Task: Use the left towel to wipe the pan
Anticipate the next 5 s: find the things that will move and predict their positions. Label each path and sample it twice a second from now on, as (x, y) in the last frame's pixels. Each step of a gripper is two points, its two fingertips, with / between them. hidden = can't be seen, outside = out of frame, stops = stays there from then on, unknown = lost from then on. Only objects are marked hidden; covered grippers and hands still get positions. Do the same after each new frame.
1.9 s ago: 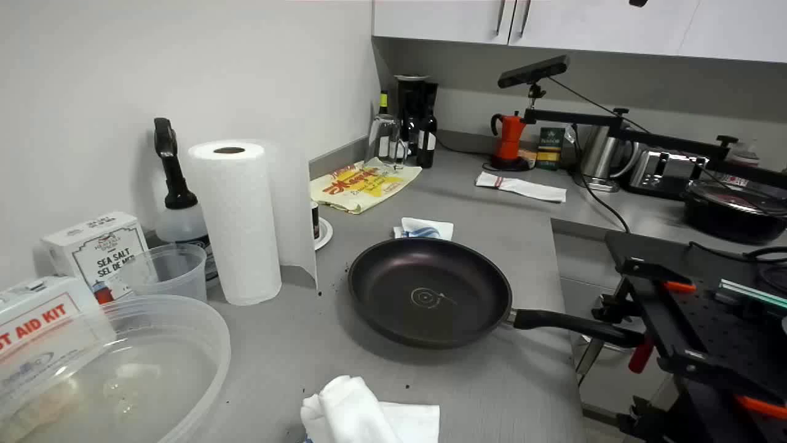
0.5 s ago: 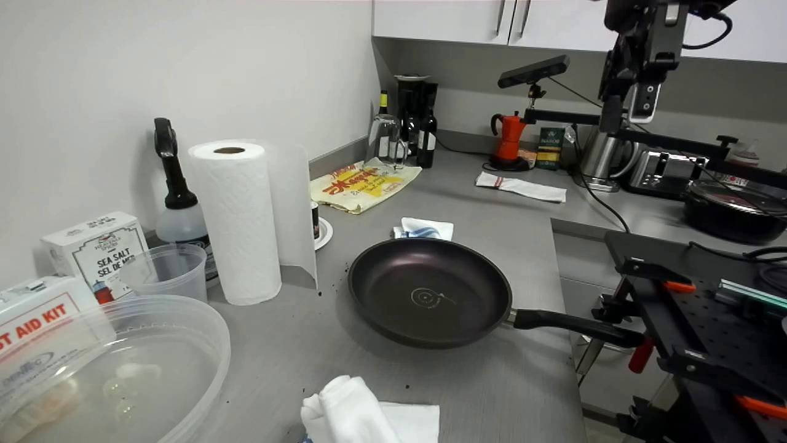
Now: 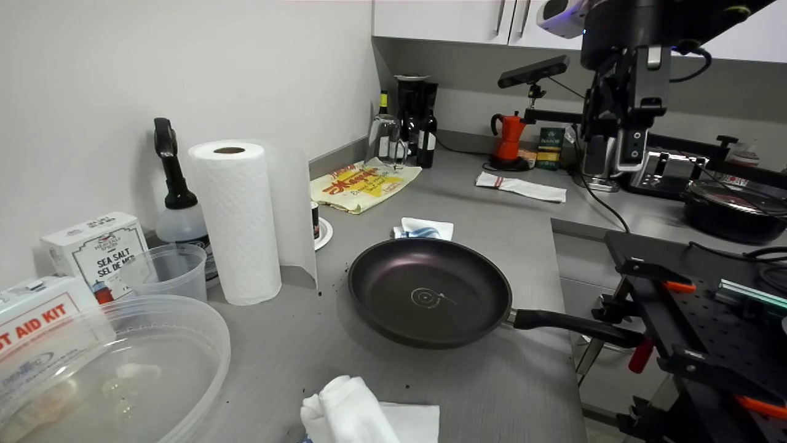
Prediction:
gripper: (592, 173)/(622, 172) (571, 253)/(587, 276) (535, 325)/(527, 370) (485, 365)/(453, 417) (459, 376)/(424, 430) (440, 380)/(404, 436) (435, 384)/(401, 440) stops

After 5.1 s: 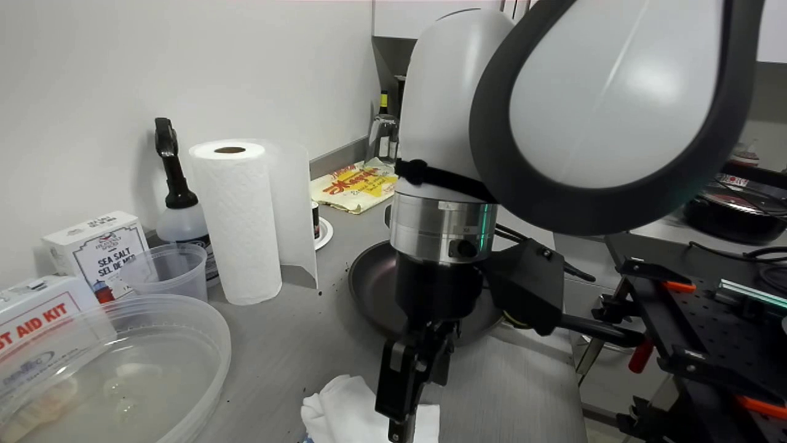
white towel with blue stripe: (366, 426) (366, 426) (366, 426) (366, 426) (366, 426) (351, 434) (342, 436) (335, 414) (322, 353) (340, 315) (348, 272)
gripper: (434, 384)/(400, 440) (432, 381)/(397, 436) (401, 381)/(363, 432) (391, 407)/outside (386, 434)/outside outside outside (348, 432)/outside (341, 364)/(332, 374) (358, 329)/(351, 337) (365, 269)/(359, 273)

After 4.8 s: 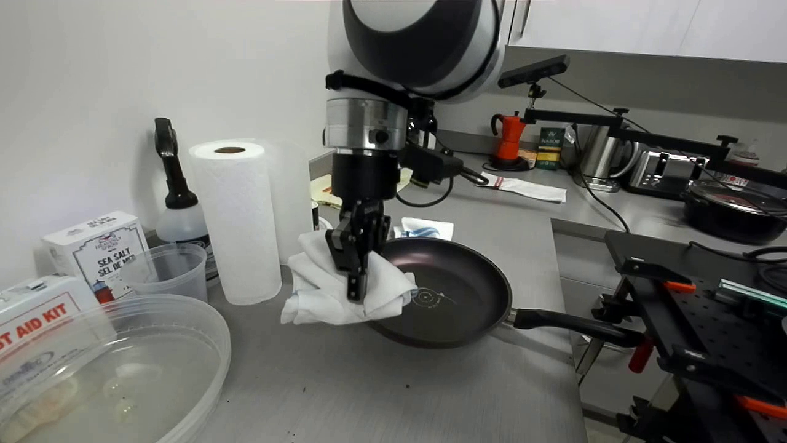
white towel with blue stripe: (344, 284) (354, 253) (365, 256) (376, 268) (385, 276) (393, 283) (401, 290) (401, 297) (402, 303) (409, 304) (416, 280)
gripper: (364, 296)/(357, 302) (368, 251)/(363, 254) (380, 265)/(375, 267) (388, 279)/(381, 281) (409, 290)/(403, 291) (420, 300)/(413, 301) (413, 302)/(407, 304) (410, 311)/(403, 312) (411, 316)/(404, 318) (418, 318)/(412, 320) (426, 291)/(423, 295)

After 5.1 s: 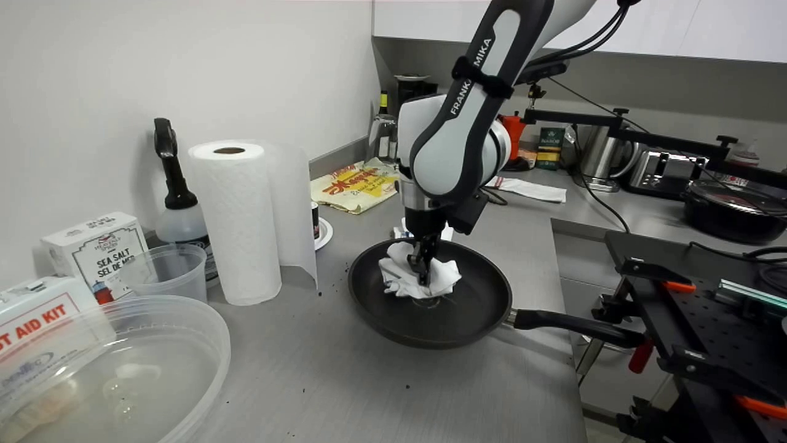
white towel with blue stripe: (418, 273) (417, 248) (401, 242) (336, 279) (281, 317) (288, 368) (297, 404) (319, 403) (341, 416) (346, 418) (348, 418)
gripper: (428, 280)/(425, 286) (426, 252)/(423, 258) (409, 246)/(407, 253) (335, 258)/(330, 264) (305, 328)/(300, 336) (308, 400)/(304, 412) (320, 410)/(316, 423) (341, 405)/(338, 417) (355, 390)/(347, 426) (359, 379)/(348, 428) (351, 358)/(337, 402)

